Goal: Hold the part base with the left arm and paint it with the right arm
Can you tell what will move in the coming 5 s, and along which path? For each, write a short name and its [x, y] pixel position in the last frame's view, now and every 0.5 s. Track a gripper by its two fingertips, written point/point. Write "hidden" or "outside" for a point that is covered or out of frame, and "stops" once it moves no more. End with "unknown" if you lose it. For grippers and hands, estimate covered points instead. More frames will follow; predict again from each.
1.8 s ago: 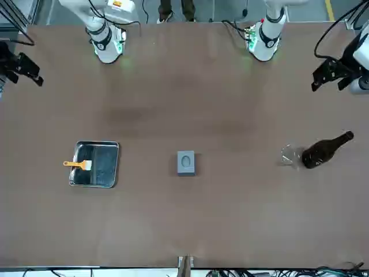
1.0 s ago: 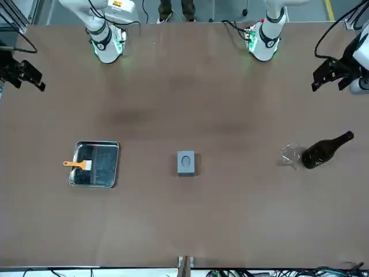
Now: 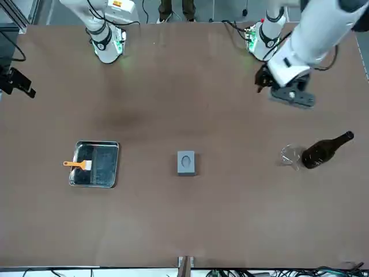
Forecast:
left gripper: [33, 96]/[9, 93] [28, 99]/[7, 99] [16, 122]/[5, 127] [38, 150]/[32, 157] [52, 156]/[50, 164] [63, 157]/[63, 165] [64, 160]/[65, 165] [67, 162]/[67, 166] [70, 163]/[70, 166] [69, 162]/[69, 165] [65, 163]/[65, 165]
right gripper: [258, 92]/[279, 93] [219, 113]/[237, 114] [204, 115]/[220, 117] [196, 120]/[211, 122] [193, 121]/[208, 124] [192, 124]/[207, 127] [192, 136]/[206, 141] [192, 151]/[204, 157] [189, 158]/[200, 165] [188, 159]/[198, 167] [188, 161]/[196, 166]

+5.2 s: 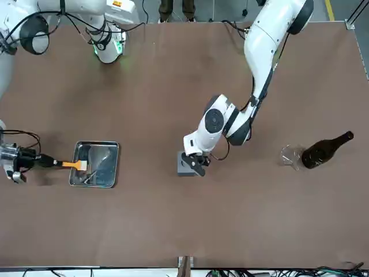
orange-handled paint brush: [74, 165] [63, 165] [60, 166] [72, 168] [85, 169] [100, 169] [97, 167] [88, 169] [78, 171] [85, 175] [104, 180]
left gripper: [62, 163]/[62, 166] [51, 163]/[51, 166] [54, 166]/[54, 168] [66, 168]/[66, 171] [79, 169]/[79, 172] [95, 170]/[95, 173] [92, 168]/[92, 171] [82, 169]/[82, 172] [72, 170]/[72, 174] [78, 174]/[77, 177] [93, 178]/[93, 181]

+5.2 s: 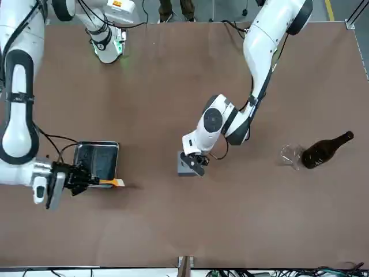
orange-handled paint brush: [111, 182] [132, 182] [152, 175] [159, 175] [163, 173] [165, 165] [166, 156] [165, 154] [165, 157] [166, 162] [163, 175]
left gripper: [100, 180]/[99, 183] [121, 180]/[121, 183] [142, 174]/[142, 177] [149, 173]/[149, 176] [155, 171]/[154, 173] [158, 163]/[158, 166] [160, 154]/[160, 157] [158, 153]/[158, 156] [159, 156]/[159, 158] [159, 160]/[159, 163] [156, 173]/[155, 176]

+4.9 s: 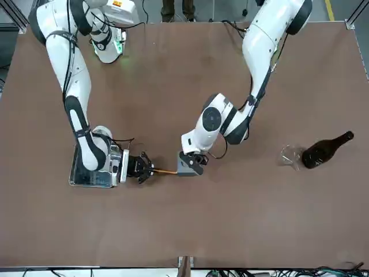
orange-handled paint brush: [164, 171] [156, 188] [115, 181] [77, 169] [78, 167] [78, 165] stops
left gripper: [158, 170]/[157, 173] [146, 185]/[145, 188] [103, 178]/[102, 181] [64, 166]/[63, 168] [65, 164]/[65, 167] [67, 162]/[67, 165] [68, 160]/[68, 163] [59, 157]/[59, 160] [50, 154]/[49, 158] [39, 150]/[39, 154] [27, 145]/[27, 149]
right gripper: [187, 161]/[194, 166] [187, 161]/[194, 166] [187, 161]/[194, 166] [187, 161]/[194, 166] [219, 143]/[232, 146] [252, 124]/[270, 126] [284, 106]/[308, 106] [295, 100]/[321, 100] [307, 94]/[333, 93] [312, 90]/[339, 89] [309, 91]/[336, 88]

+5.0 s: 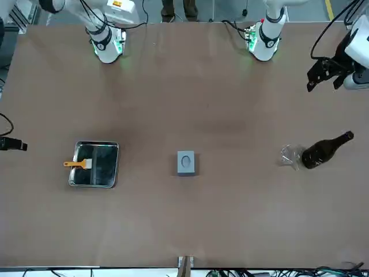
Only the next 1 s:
left gripper: [27, 145]/[27, 149] [21, 120]/[19, 125] [37, 102]/[15, 101]
right gripper: [309, 91]/[336, 88] [312, 95]/[338, 92] [310, 99]/[336, 98]

